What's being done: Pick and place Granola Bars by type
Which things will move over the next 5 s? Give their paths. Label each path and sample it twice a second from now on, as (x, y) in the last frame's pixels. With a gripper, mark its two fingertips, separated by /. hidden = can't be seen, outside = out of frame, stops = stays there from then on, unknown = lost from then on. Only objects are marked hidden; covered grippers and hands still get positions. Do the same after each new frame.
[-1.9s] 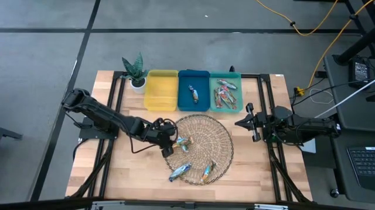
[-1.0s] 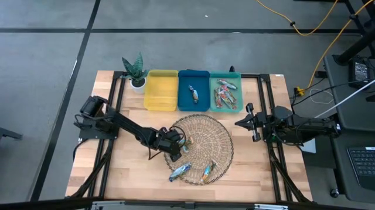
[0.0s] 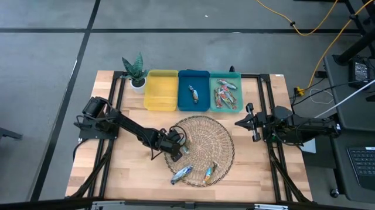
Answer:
teal and orange granola bar: (182, 142) hidden (200, 120) (191, 97) (168, 74) (163, 70) (167, 77) (162, 86) (164, 96) (165, 98) hidden
robot's left gripper: (177, 145)/(178, 147) (183, 138)/(184, 141) (189, 122)/(190, 124) (181, 96)/(183, 99) (160, 78)/(162, 80) (154, 73)/(155, 75) (161, 80)/(162, 82) (158, 90)/(160, 92) (161, 98)/(162, 99) (162, 99)/(163, 101) (164, 97)/(167, 100)

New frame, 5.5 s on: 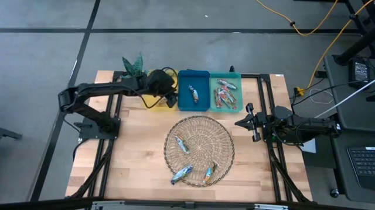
blue granola bar: (182, 174) (182, 174) (182, 174) (182, 174) (182, 174) (182, 174) (183, 173) (183, 172) (183, 172) (184, 166) (186, 156)
robot's left gripper: (177, 91)/(179, 95) (188, 102)/(189, 107) (186, 133)/(186, 138) (177, 161)/(176, 166) (177, 176)/(176, 181) (181, 182)/(179, 188) (182, 176)/(180, 186) (182, 173)/(181, 181) (181, 176)/(181, 177) (182, 173)/(182, 174) (182, 163)/(182, 164)

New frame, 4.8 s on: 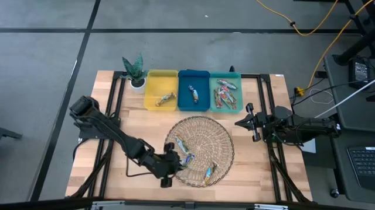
blue granola bar: (186, 162) (186, 150) (189, 140) (192, 118) (191, 91) (188, 77) (187, 66) (187, 66) (189, 73) (189, 77) hidden
robot's left gripper: (183, 167)/(183, 169) (181, 156)/(181, 157) (184, 148)/(184, 149) (189, 126)/(189, 127) (189, 97)/(189, 98) (187, 84)/(187, 85) (187, 71)/(187, 72) (187, 70)/(188, 71) (190, 76)/(190, 77) (190, 82)/(190, 82) (187, 83)/(187, 84)

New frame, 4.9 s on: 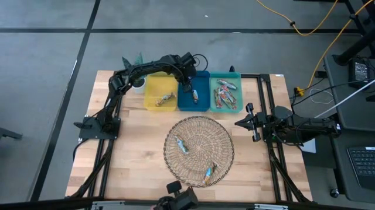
robot's left gripper: (188, 84)/(188, 84) (186, 82)/(186, 83) (187, 85)/(188, 87) (188, 85)/(189, 88) (195, 89)/(196, 93) (197, 105)/(197, 110) (187, 128)/(186, 133) (186, 129)/(183, 136) (183, 135)/(179, 143) (184, 138)/(180, 147) (182, 133)/(179, 141)

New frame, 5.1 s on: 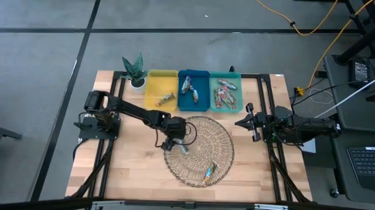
teal and silver granola bar: (182, 146) (183, 146) (183, 145) (186, 135) (183, 124) (179, 106) (177, 84) (175, 71) (173, 71) (170, 72) (168, 79)
blue and orange granola bar: (210, 173) (213, 171) (215, 166) stops
robot's left gripper: (181, 135)/(178, 143) (180, 138)/(178, 144) (178, 140)/(177, 141) (179, 130)/(179, 131) (176, 118)/(176, 119) (172, 103)/(172, 104) (169, 81)/(170, 82) (167, 69)/(168, 70) (167, 71)/(168, 71) (162, 74)/(162, 74) (161, 82)/(161, 83)

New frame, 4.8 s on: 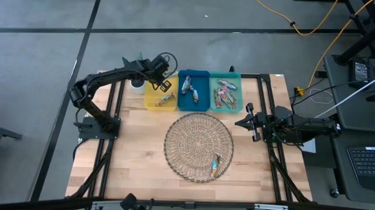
teal and silver granola bar: (168, 75) (167, 86) (166, 90) (165, 93) (164, 93) (164, 94) (163, 94) (163, 94) (163, 94) (163, 94) hidden
robot's left gripper: (161, 78)/(162, 79) (161, 87)/(161, 88) (161, 90)/(161, 91) (160, 91)/(162, 92) (168, 88)/(170, 91) (188, 95)/(189, 98) (201, 117)/(201, 121) (198, 131)/(198, 134) (200, 124)/(199, 127) (205, 108)/(205, 111) (203, 104)/(204, 106)
robot's right gripper: (235, 124)/(235, 123) (235, 124)/(235, 123) (235, 124)/(235, 123) (235, 124)/(235, 123) (235, 124)/(235, 123) (235, 124)/(235, 123) (235, 124)/(235, 123) (235, 124)/(235, 123) (235, 120)/(235, 120) (236, 117)/(236, 116) (243, 117)/(242, 116)

